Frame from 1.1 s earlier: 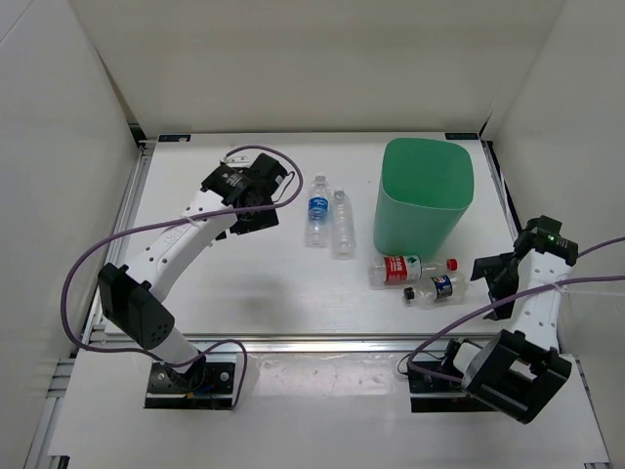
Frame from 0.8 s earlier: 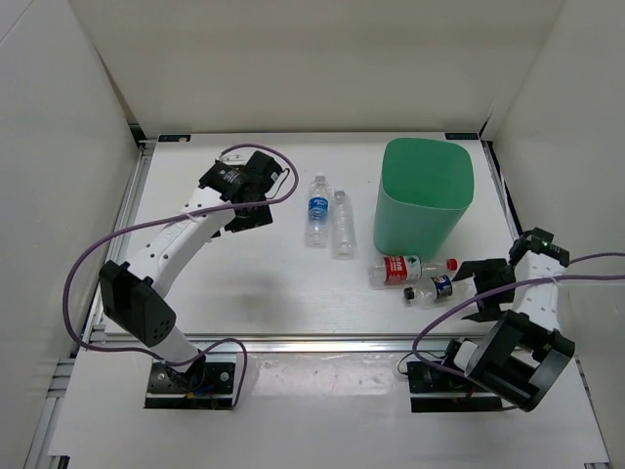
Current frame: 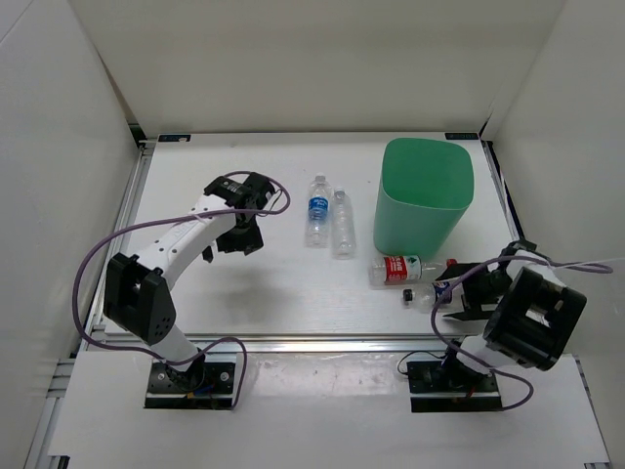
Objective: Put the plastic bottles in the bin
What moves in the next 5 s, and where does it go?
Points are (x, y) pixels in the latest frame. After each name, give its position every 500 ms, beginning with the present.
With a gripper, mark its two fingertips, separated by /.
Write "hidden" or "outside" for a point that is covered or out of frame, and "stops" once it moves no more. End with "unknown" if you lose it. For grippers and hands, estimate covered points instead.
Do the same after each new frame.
small bottle with black cap and dark blue label: (435, 294) (438, 286) (450, 158) (418, 176) hidden hidden hidden hidden hidden (412, 212) (412, 212)
water bottle with blue label: (317, 210) (317, 210) (317, 210) (317, 210) (317, 210) (316, 208) (362, 150) (418, 86) (434, 186) (429, 219) (428, 218)
robot's left gripper: (209, 259)/(243, 252) (212, 266)/(246, 256) (219, 274)/(251, 265) (252, 226)/(285, 218) (291, 219)/(321, 213) (304, 224)/(326, 219) (305, 170)/(329, 162) (399, 117)/(423, 117) (394, 156)/(426, 159) (249, 164)/(283, 153) (248, 221)/(282, 212)
robot's right gripper: (438, 282)/(445, 314) (442, 279)/(451, 302) (457, 139)/(471, 163) (433, 140)/(461, 166) (445, 145)/(477, 171) (448, 160)/(480, 186) (438, 186)/(467, 212) (451, 181)/(479, 208) (455, 186)/(482, 215) (448, 234)/(458, 271) (425, 260)/(432, 295)

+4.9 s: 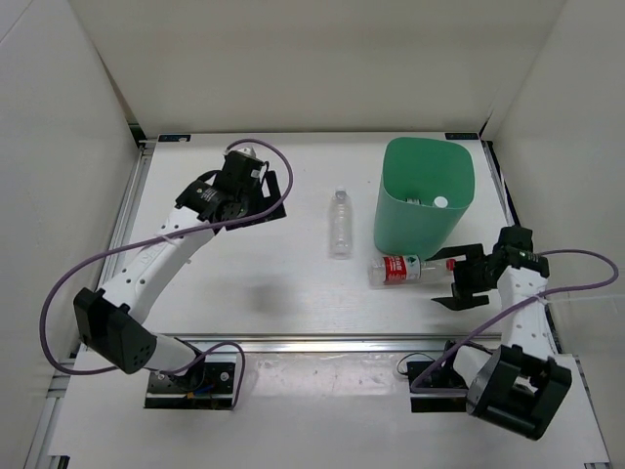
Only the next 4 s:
clear unlabeled bottle: (340, 224) (340, 224) (338, 224) (331, 224) (335, 224) (336, 225) (337, 209) (376, 119) (415, 127)
bottle with red label and red cap: (412, 270) (411, 278) (419, 278) (466, 160) (435, 184) (420, 202) (423, 207) stops
robot's left gripper: (248, 221)/(282, 212) (249, 225)/(283, 217) (252, 231)/(287, 223) (265, 227)/(298, 218) (294, 204)/(324, 194) (321, 216)/(348, 206) (331, 217)/(345, 210) (365, 70)/(378, 62) (388, 135)/(414, 126)
robot's right gripper: (428, 261)/(433, 296) (415, 259)/(424, 291) (416, 269)/(424, 288) (475, 144)/(485, 166) (465, 127)/(493, 155) (469, 148)/(498, 176) (469, 160)/(499, 188) (466, 162)/(495, 191) (469, 166)/(499, 195)

